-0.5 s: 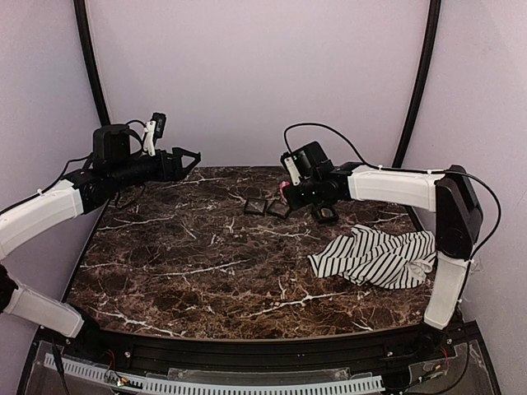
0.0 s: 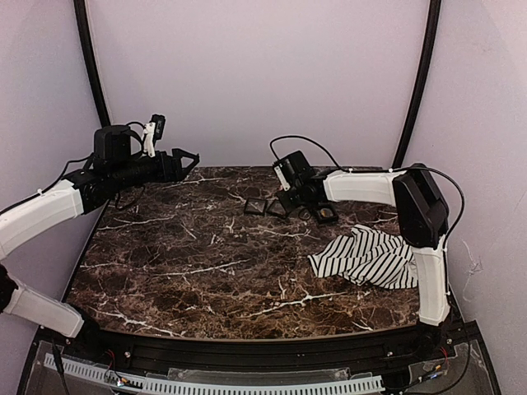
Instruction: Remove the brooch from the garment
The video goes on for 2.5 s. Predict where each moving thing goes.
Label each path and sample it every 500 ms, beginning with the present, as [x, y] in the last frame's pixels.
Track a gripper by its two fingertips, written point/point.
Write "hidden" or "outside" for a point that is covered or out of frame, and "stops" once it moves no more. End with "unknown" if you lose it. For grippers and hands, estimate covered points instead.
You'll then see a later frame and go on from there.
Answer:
left gripper: [199, 160]/[198, 155] [199, 159]/[198, 154] [195, 160]/[193, 155] [177, 171]/[175, 164] [150, 191]/[148, 179] [132, 208]/[127, 192]
right gripper: [279, 207]/[283, 201] [276, 208]/[283, 202] [274, 209]/[279, 202] [299, 210]/[302, 200] [350, 214]/[352, 199] [380, 222]/[382, 204]

